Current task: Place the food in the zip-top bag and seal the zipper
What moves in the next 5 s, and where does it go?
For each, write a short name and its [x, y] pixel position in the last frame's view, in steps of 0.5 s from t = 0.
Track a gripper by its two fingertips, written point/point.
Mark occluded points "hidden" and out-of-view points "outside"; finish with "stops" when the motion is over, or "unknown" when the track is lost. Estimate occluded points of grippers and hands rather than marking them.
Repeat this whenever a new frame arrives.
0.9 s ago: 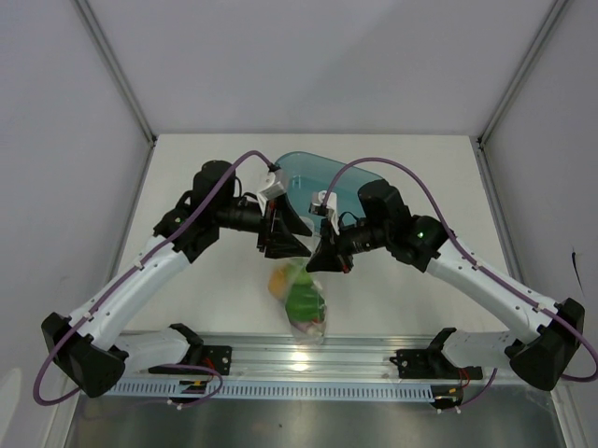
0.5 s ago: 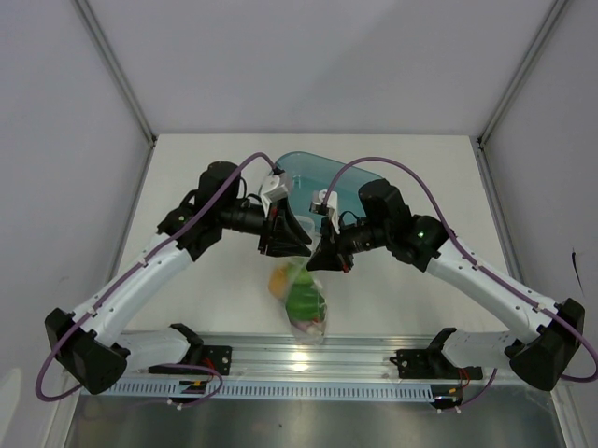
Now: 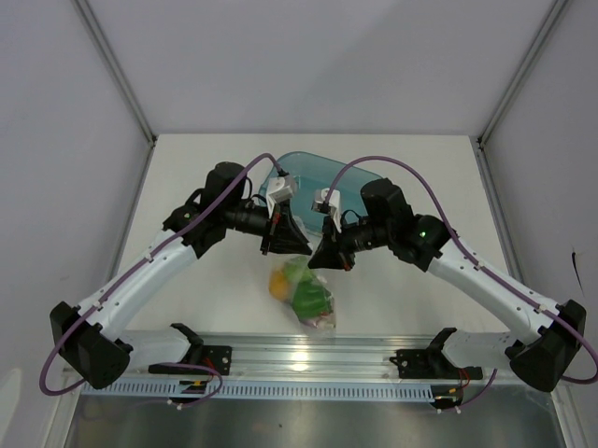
clear zip-top bag of toy food: [303, 280] [295, 276] [295, 277] [295, 277] [294, 279] [294, 280] [291, 281] [306, 274] [310, 271] [289, 279] [292, 280]
robot's left gripper: [313, 250]/[313, 250] [310, 250]/[310, 250] [309, 252]/[309, 252] [308, 252]/[308, 252] [307, 251]/[307, 251] [307, 252]/[307, 252] [305, 252]/[305, 252] [304, 243]/[304, 243] [301, 246]/[301, 246] [301, 247]/[301, 247] [299, 252]/[299, 252]
robot's right gripper: [308, 265]/[308, 265] [308, 264]/[309, 256] [302, 263]/[303, 258] [303, 262]/[303, 257] [306, 270]/[306, 260] [305, 266]/[305, 260] [302, 259]/[302, 259] [312, 246]/[312, 246] [318, 238]/[318, 238] [311, 270]/[312, 248] [298, 262]/[298, 254]

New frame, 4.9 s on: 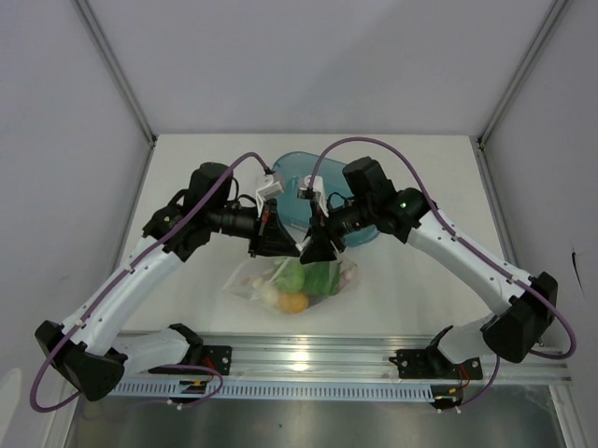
clear zip-top bag of toy food: [293, 278] [288, 285] [292, 283] [310, 267] [328, 250] [330, 245] [328, 244] [319, 246] [295, 263] [259, 264] [237, 257]
robot's left gripper: [300, 251]/[300, 251] [299, 253]/[299, 253] [299, 251]/[299, 251] [300, 247]/[300, 247] [294, 248]/[294, 248] [285, 248]/[285, 248] [271, 249]/[271, 249] [258, 254]/[258, 254] [248, 264]/[248, 264] [215, 265]/[237, 257] [172, 252]/[201, 233]
robot's right gripper: [300, 261]/[301, 249] [295, 271]/[295, 262] [296, 267]/[296, 267] [311, 239]/[311, 239] [331, 219]/[331, 219] [343, 213]/[343, 213] [347, 211]/[347, 211] [348, 210]/[348, 210] [308, 233]/[308, 233] [263, 232]/[263, 232] [236, 215]/[236, 215]

